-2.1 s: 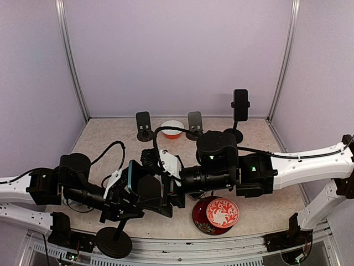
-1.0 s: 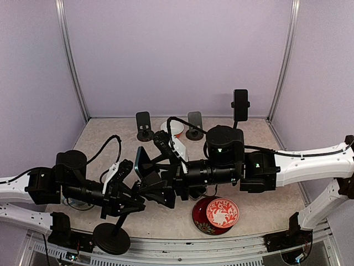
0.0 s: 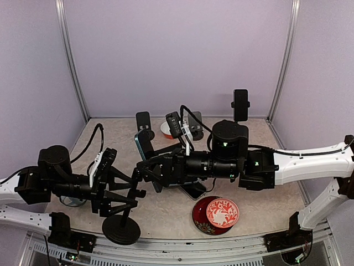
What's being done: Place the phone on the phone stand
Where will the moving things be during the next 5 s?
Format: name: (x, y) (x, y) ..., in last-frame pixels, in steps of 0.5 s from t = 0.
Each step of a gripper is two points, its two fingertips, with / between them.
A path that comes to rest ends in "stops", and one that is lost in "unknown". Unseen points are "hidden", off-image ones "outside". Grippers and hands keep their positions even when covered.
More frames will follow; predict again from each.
black pole phone stand with round base: (128, 208) (140, 183) (116, 148) (119, 152) (122, 155) stops
black phone with teal edge: (149, 161) (141, 139) (106, 114) (110, 126) (115, 128) stops
robot's left gripper: (137, 184)/(136, 204) (124, 166)/(130, 187) (86, 150)/(96, 153) (77, 152)/(89, 151) (67, 147)/(82, 143) (69, 142)/(88, 136) (79, 141)/(96, 133) (80, 140)/(96, 134) (81, 141)/(98, 135) (82, 141)/(99, 136) (84, 139)/(102, 134)
robot's right gripper: (139, 163)/(154, 154) (140, 152)/(160, 139) (97, 126)/(118, 111) (101, 133)/(120, 119) (95, 125)/(116, 110) (107, 126)/(128, 109) (104, 134)/(122, 116) (109, 138)/(125, 122) (106, 145)/(122, 128) (98, 168)/(111, 149) (119, 145)/(135, 127)

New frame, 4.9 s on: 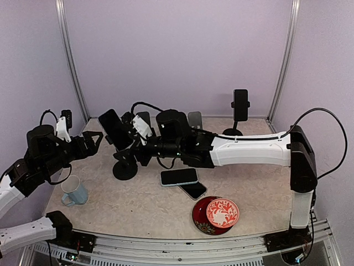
robot's left gripper: (84, 139)/(102, 134) (85, 137)/(101, 131) (86, 135)/(102, 130) (86, 135)/(102, 130) (83, 134)/(99, 129) (82, 134)/(98, 129) (82, 134)/(98, 129) (82, 136)/(98, 131) (92, 150)/(108, 143) (100, 144)/(111, 139) (104, 137)/(109, 135)
robot's right gripper: (115, 156)/(130, 137) (119, 136)/(135, 121) (109, 156)/(118, 139) (99, 173)/(105, 154) (102, 157)/(115, 138) (94, 160)/(106, 140) (91, 181)/(98, 158) (124, 150)/(139, 124) (154, 159)/(172, 137) (167, 159)/(185, 137) (177, 159)/(195, 137)

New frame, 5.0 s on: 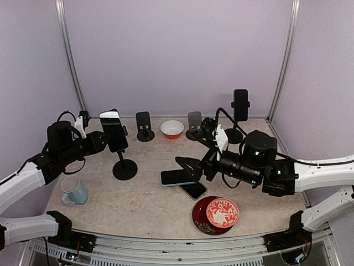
robot's left gripper: (103, 137)/(110, 135) (107, 135)/(108, 135) (104, 125)/(105, 124) (95, 99)/(96, 99) (83, 107)/(98, 99) (101, 134)/(119, 126) (100, 140)/(119, 131) (101, 138)/(121, 131) (98, 131)/(117, 128) (102, 134)/(120, 135) (104, 134)/(123, 135)
robot's right gripper: (177, 158)/(195, 137) (179, 160)/(197, 139) (173, 160)/(192, 138) (168, 159)/(186, 137) (167, 158)/(186, 137) (154, 143)/(176, 126) (132, 145)/(151, 130) (123, 151)/(141, 134) (142, 159)/(160, 142) (157, 155)/(177, 138) (159, 157)/(178, 140)

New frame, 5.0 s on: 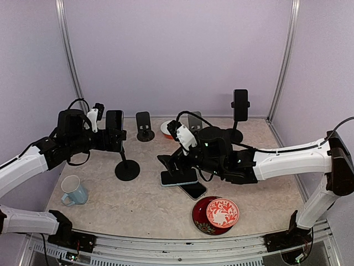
black pole phone stand with round base: (124, 157) (125, 156) (125, 156) (125, 156) (124, 154) (120, 146) (119, 134) (120, 118) (118, 119) stops
black phone with teal edge: (114, 131) (118, 131) (118, 129) (119, 130) (119, 128) (117, 120) (117, 109) (118, 96) (116, 96) (113, 96) (113, 94)
robot's left gripper: (105, 133)/(123, 135) (106, 132)/(125, 133) (107, 130)/(122, 130) (93, 119)/(110, 116) (107, 114)/(112, 112) (112, 109)/(113, 109) (107, 88)/(108, 88) (112, 83)/(112, 83) (108, 82)/(112, 81) (96, 82)/(105, 77) (132, 92)/(147, 97)
robot's right gripper: (159, 157)/(178, 140) (160, 156)/(179, 139) (160, 156)/(179, 139) (159, 158)/(178, 141) (162, 159)/(180, 142) (179, 155)/(198, 137) (199, 154)/(218, 137) (204, 159)/(224, 143) (201, 165)/(220, 148) (195, 169)/(215, 154) (195, 171)/(216, 159)

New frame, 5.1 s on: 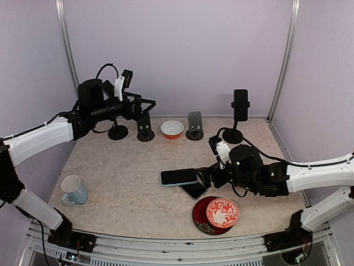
phone in light blue case: (179, 177) (179, 177) (179, 177) (179, 177) (179, 177) (180, 177) (178, 172) (171, 165) (163, 160) (158, 160) (157, 161)
robot's left gripper: (141, 98)/(155, 104) (178, 159)/(187, 176) (176, 171)/(182, 188) (173, 165)/(181, 184) (172, 170)/(179, 188) (174, 172)/(179, 186) (170, 166)/(179, 182) (157, 151)/(171, 166) (148, 153)/(164, 168) (147, 156)/(163, 173) (146, 158)/(162, 174)
robot's right gripper: (196, 170)/(217, 159) (209, 165)/(231, 155) (209, 168)/(231, 158) (209, 170)/(230, 160) (211, 171)/(232, 162) (209, 173)/(230, 163) (198, 169)/(219, 163) (171, 164)/(192, 167) (179, 144)/(195, 157) (169, 153)/(185, 167) (161, 151)/(176, 165)

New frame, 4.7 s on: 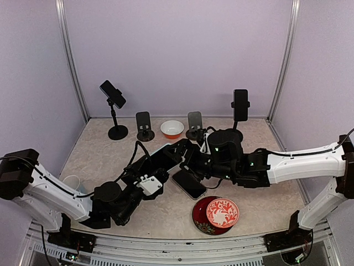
phone in light blue case: (157, 161) (157, 161) (157, 162) (152, 159) (158, 169) (164, 178) stops
robot's left gripper: (146, 157)/(163, 173) (146, 158)/(162, 174) (144, 157)/(161, 173) (143, 156)/(160, 172) (139, 153)/(161, 172) (135, 147)/(159, 164) (149, 151)/(167, 171) (160, 168)/(171, 185) (162, 171)/(173, 186) (160, 170)/(170, 186) (159, 171)/(170, 187)
robot's right gripper: (164, 150)/(180, 165) (161, 147)/(177, 162) (158, 144)/(174, 159) (160, 149)/(171, 158) (162, 148)/(171, 154) (171, 136)/(179, 142) (169, 141)/(190, 141) (185, 144)/(203, 137) (189, 148)/(207, 141) stops

